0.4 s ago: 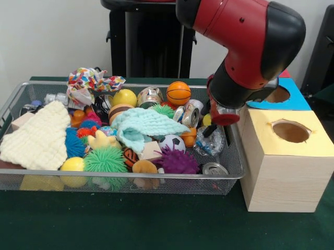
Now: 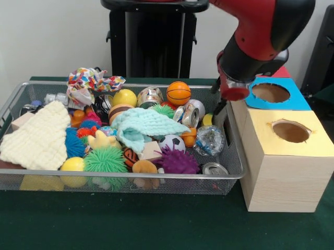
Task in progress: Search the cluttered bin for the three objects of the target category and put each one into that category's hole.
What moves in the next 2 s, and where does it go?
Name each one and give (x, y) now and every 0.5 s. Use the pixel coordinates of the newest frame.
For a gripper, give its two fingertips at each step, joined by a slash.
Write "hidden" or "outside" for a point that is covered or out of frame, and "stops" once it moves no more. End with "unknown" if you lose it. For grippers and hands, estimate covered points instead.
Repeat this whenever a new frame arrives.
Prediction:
gripper: (213, 106)/(211, 91) (214, 121)/(211, 109) (177, 137)/(176, 129) (194, 125)/(191, 116) (220, 117)/(215, 109)

